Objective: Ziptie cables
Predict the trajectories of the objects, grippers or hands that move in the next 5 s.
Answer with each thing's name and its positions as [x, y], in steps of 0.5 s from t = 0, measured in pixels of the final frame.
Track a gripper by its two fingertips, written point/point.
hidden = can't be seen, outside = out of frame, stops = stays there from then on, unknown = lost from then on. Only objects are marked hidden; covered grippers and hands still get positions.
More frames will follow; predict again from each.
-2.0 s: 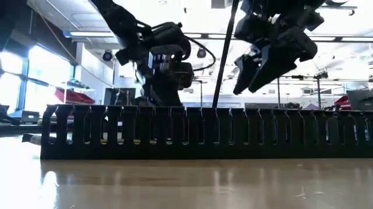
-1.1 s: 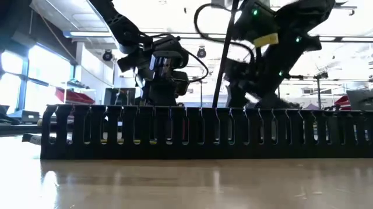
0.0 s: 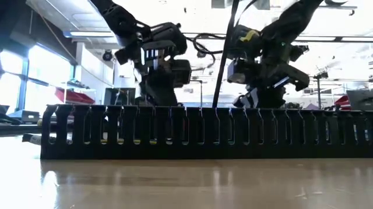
long black duct cover: hidden [233, 107] hidden hidden hidden hidden hidden hidden hidden [236, 72] [221, 96]
left gripper: [174, 124]/[167, 124] [186, 85]/[182, 88] [185, 101]/[182, 104] [184, 108]/[180, 111] [178, 88]/[172, 93] [177, 84]/[170, 89] [178, 81]/[171, 87] [174, 57]/[167, 63] [169, 26]/[164, 33] [166, 3]/[164, 10] outside
right gripper: [242, 125]/[251, 127] [257, 115]/[263, 115] [257, 127]/[264, 127] [253, 122]/[261, 122] [247, 113]/[258, 112] [252, 128]/[272, 130] [251, 131]/[266, 132] [248, 123]/[259, 124] [247, 95]/[257, 97] [246, 71]/[259, 73] [239, 96]/[253, 96]

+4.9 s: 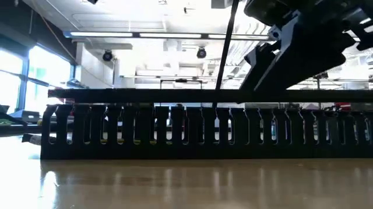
long black duct cover: [223, 96] [217, 95] [220, 101] [220, 104] [219, 99] [217, 103] [210, 104] [206, 104] [212, 104] [214, 104] [210, 102]
black zip tie: [224, 60] [240, 68] [241, 67] [227, 60] [234, 62] [228, 61] [247, 95] [259, 115] [236, 80] [228, 67] [242, 85]
left gripper: outside outside [153, 3]/[149, 17] [149, 2]/[145, 17] [135, 6]/[133, 22] [127, 36]/[125, 51] [116, 42]/[115, 59] [109, 35]/[110, 53] [111, 32]/[111, 50] [108, 39]/[108, 55] [98, 60]/[97, 73]
right gripper: [237, 96]/[251, 96] [245, 96]/[264, 95] [243, 101]/[261, 101] [242, 103]/[259, 103] [246, 99]/[263, 98] [243, 103]/[262, 103] [245, 103]/[268, 104] [246, 103]/[271, 103] [241, 103]/[263, 104] [238, 103]/[258, 104] [237, 102]/[256, 102]

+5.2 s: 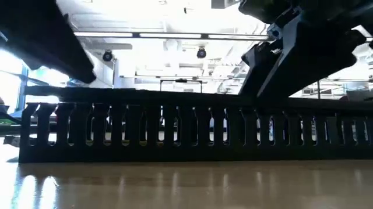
long black duct cover: [208, 101] [207, 103] [200, 98] [195, 87] [197, 104] [207, 118] [208, 120] [208, 125] [217, 100] [227, 72] [227, 95]
black zip tie: [248, 93] [233, 62] [238, 62] [246, 74] [261, 114] [230, 64] [226, 61] [214, 60] [221, 61] [212, 62] [208, 62]
cable bundle: [194, 143] [192, 144] [189, 145] [187, 146] [187, 145] [188, 144] [189, 143] [191, 142] [194, 141] [198, 140] [199, 141]
left gripper: [93, 69]/[93, 80] [78, 74]/[80, 89] [87, 41]/[88, 60] [90, 38]/[91, 59] [91, 56]/[91, 74] [86, 55]/[88, 74] [78, 66]/[78, 79] [76, 65]/[73, 79] [48, 77]/[24, 75] outside outside
right gripper: [237, 102]/[255, 102] [235, 103]/[257, 103] [239, 97]/[263, 97] [242, 86]/[268, 89] [241, 101]/[267, 104] [245, 109]/[260, 111] [247, 110]/[260, 112] [245, 111]/[254, 114] [237, 87]/[243, 89] [233, 58]/[240, 65] [232, 84]/[242, 90]

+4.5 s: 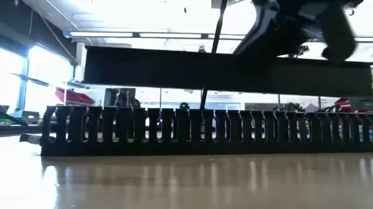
long black duct cover: [227, 72] [227, 95] [227, 118] [227, 122] hidden hidden hidden hidden hidden hidden [243, 89]
black zip tie: [212, 62] [208, 62] [203, 63] stops
left gripper: outside outside [108, 20]/[104, 33] [130, 50]/[125, 58] [146, 75]/[139, 78] [147, 78]/[138, 80] [146, 78]/[138, 80] [145, 77]/[137, 80] [144, 69]/[136, 71] [142, 44]/[135, 50] [138, 23]/[130, 31]
right gripper: [233, 58]/[240, 65] [232, 84]/[242, 90] [232, 110]/[243, 114] [227, 117]/[243, 123] [228, 121]/[245, 125] [223, 122]/[243, 125] [212, 123]/[232, 126] [204, 128]/[219, 129] [202, 129]/[213, 131] [206, 120]/[214, 122] [204, 93]/[209, 97]

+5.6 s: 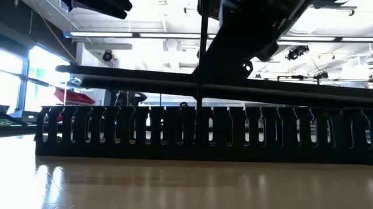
black slotted cable duct: [209, 134] [209, 134] [208, 134] [209, 134] [209, 134] [210, 134] [214, 134] stops
long black duct cover: [224, 89] [219, 93] [212, 111] [225, 92] [238, 74] [243, 64] [242, 63] [227, 89] [223, 102] [221, 103] [219, 103]
black zip tie: [202, 63] [202, 63] [200, 63] [201, 63] [203, 63] [203, 63] [221, 63] [225, 63] [294, 154] [256, 167] [264, 166]
left gripper: [132, 6]/[125, 17] [118, 12]/[114, 25] [121, 28]/[115, 40] [97, 62]/[84, 75] [74, 97]/[54, 110] [75, 119]/[58, 139] [101, 111]/[85, 119] [101, 117]/[91, 129] [101, 117]/[91, 129] [99, 118]/[86, 131] [92, 80]/[84, 87]
right gripper: [190, 81]/[196, 96] [178, 86]/[189, 103] [182, 106]/[194, 118] [200, 87]/[208, 103] [217, 68]/[222, 87] [224, 59]/[228, 81] [233, 56]/[235, 79] [209, 85]/[213, 100] [207, 98]/[212, 110] [196, 99]/[203, 113] [197, 99]/[204, 113]

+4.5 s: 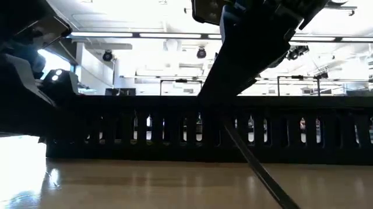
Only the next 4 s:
long black duct cover: [221, 103] [219, 103] [218, 105] [217, 107] [221, 109] [223, 110] [222, 110] [218, 109] [223, 111]
black zip tie: [256, 167] [264, 166] [283, 170] [269, 173] [279, 167] [296, 163] [295, 163] [295, 166] [272, 173]
left gripper: [99, 118]/[86, 131] [92, 80]/[84, 87] [105, 86]/[91, 90] [120, 70]/[84, 88] [135, 79]/[95, 98] [141, 99]/[107, 111] [140, 99]/[105, 111] [136, 100]/[102, 111] [134, 103]/[115, 109]
right gripper: [196, 99]/[203, 113] [197, 99]/[204, 113] [209, 101]/[215, 113] [205, 103]/[211, 113] [203, 104]/[210, 110] [252, 70]/[257, 72] [321, 52]/[326, 54] [351, 72]/[356, 74] [347, 98]/[355, 101]

